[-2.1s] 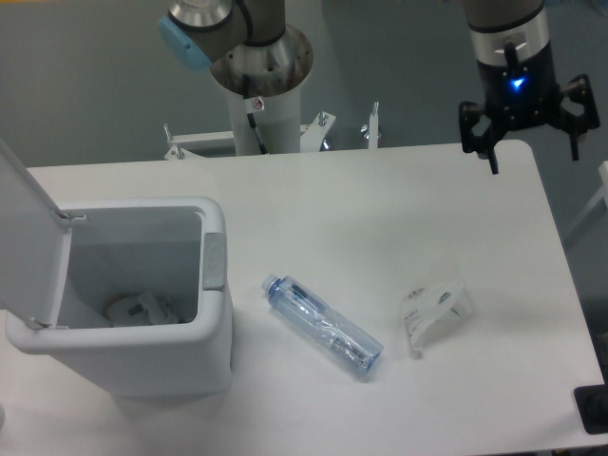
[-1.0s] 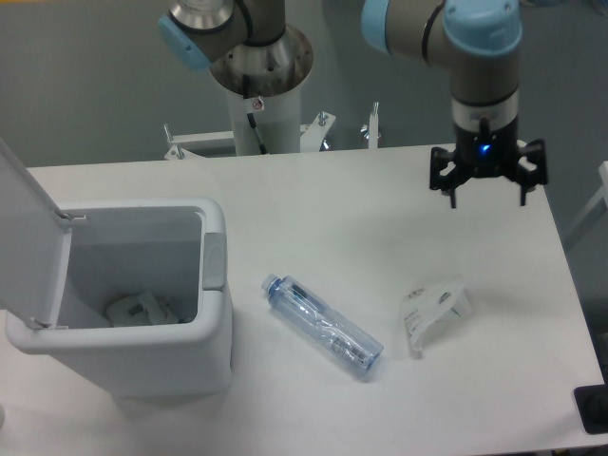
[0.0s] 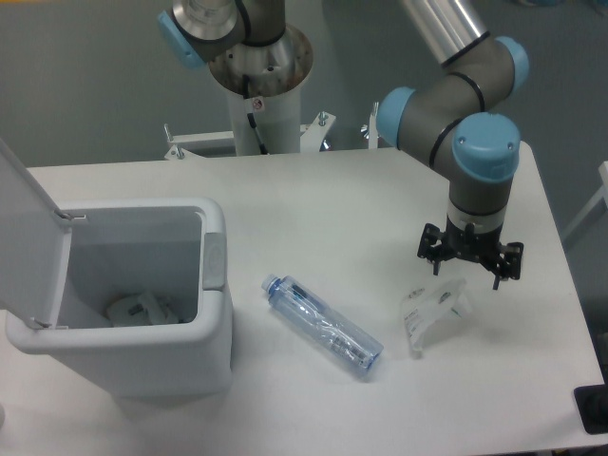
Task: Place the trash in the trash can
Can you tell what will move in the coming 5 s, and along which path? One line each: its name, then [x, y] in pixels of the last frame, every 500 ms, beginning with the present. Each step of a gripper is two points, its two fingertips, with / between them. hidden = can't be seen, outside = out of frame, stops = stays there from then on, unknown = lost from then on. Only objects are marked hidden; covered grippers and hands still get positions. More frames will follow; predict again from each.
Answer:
crumpled white plastic wrapper: [435, 312] [435, 312] [430, 317] [459, 309] [401, 286] [290, 265] [129, 254] [168, 295] [177, 304] stops
gripper: [498, 289]/[442, 275] [499, 308]/[444, 292] [439, 307]/[438, 307] [453, 297]/[453, 297] [447, 261]/[447, 261] [246, 233]/[246, 233] [101, 236]/[97, 235] [145, 226]/[60, 206] [368, 211]/[308, 220] [431, 261]/[392, 290] [393, 312]/[352, 339]

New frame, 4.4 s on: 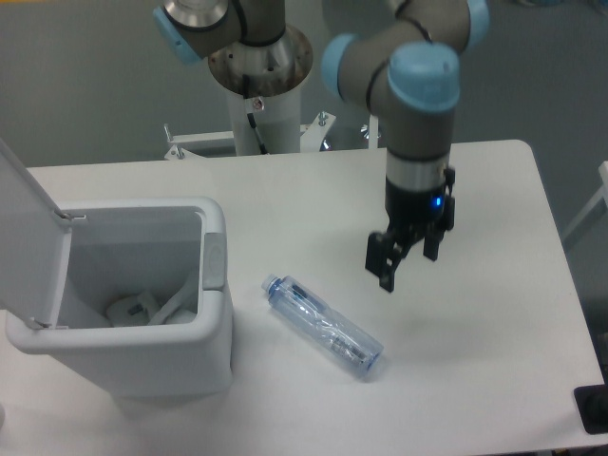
clear plastic bottle: [324, 325] [324, 325] [324, 325] [324, 325] [331, 319] [357, 330] [309, 301] [230, 250] [170, 231] [151, 274] [134, 307]
gripper: [433, 254]/[393, 283] [396, 309]/[355, 336] [377, 334]/[336, 360] [374, 335]/[333, 361] [368, 340]/[339, 358] [383, 337]/[353, 356] [422, 315]/[373, 325] [288, 241]/[225, 239] [186, 183]/[122, 173] [202, 219]/[114, 207] [352, 161]/[271, 165]

